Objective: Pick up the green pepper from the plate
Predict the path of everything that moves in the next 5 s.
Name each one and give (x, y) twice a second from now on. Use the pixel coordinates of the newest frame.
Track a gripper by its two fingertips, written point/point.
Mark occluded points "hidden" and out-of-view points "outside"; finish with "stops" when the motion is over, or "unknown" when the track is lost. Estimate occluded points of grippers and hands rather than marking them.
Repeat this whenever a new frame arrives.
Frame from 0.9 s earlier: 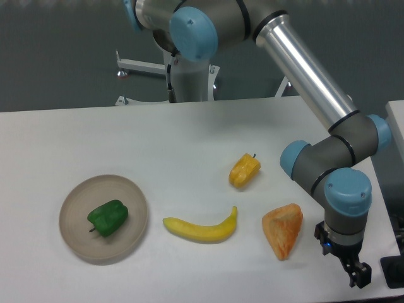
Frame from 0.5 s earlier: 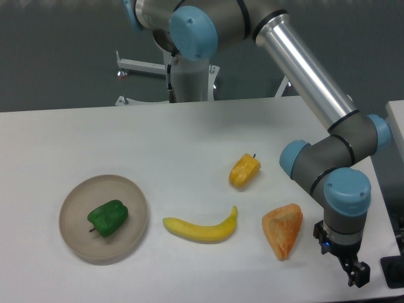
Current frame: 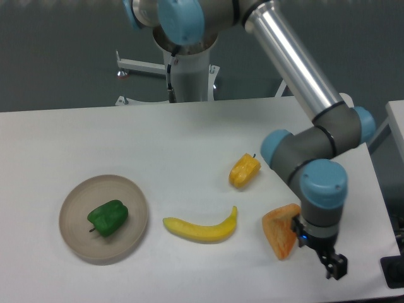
green bell pepper: (108, 218) (108, 218) (108, 218) (108, 218) (108, 218) (108, 218) (108, 218) (105, 218) (116, 216) (165, 205) (218, 192)
gripper: (333, 275)/(306, 246) (265, 249)/(238, 224) (181, 232)/(154, 209) (138, 224)/(115, 200) (126, 219)/(103, 196) (125, 220)/(101, 198) (122, 221)/(97, 201) (114, 218)/(103, 209) (120, 218)/(109, 209) (190, 199)/(180, 189) (245, 189)/(235, 179)

